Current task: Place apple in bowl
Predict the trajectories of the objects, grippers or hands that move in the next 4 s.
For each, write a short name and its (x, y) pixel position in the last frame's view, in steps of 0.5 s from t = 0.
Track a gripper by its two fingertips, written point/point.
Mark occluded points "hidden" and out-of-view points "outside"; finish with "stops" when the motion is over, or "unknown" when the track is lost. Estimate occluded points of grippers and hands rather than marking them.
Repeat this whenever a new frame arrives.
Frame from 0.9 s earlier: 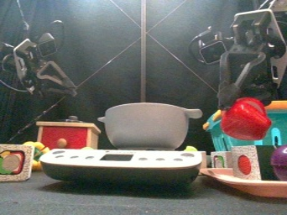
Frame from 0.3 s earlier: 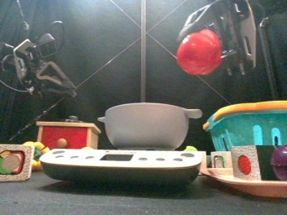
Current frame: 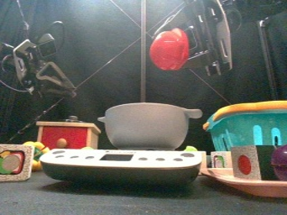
red apple: (169, 49) (175, 75) (194, 86) (176, 88) (159, 89) (150, 98) (148, 108) hidden hidden
left gripper: (76, 90)/(74, 96) (75, 94)/(73, 100) (75, 96)/(73, 102) (75, 97)/(73, 103) (75, 97)/(73, 103) (74, 98)/(72, 105) (73, 99)/(71, 106) stops
right gripper: (152, 39)/(180, 61) (161, 69)/(184, 81) (177, 83)/(201, 89) (160, 81)/(181, 90) (143, 79)/(161, 91) (133, 76)/(152, 94) (131, 73)/(150, 98) (137, 73)/(151, 99) (142, 75)/(152, 100)

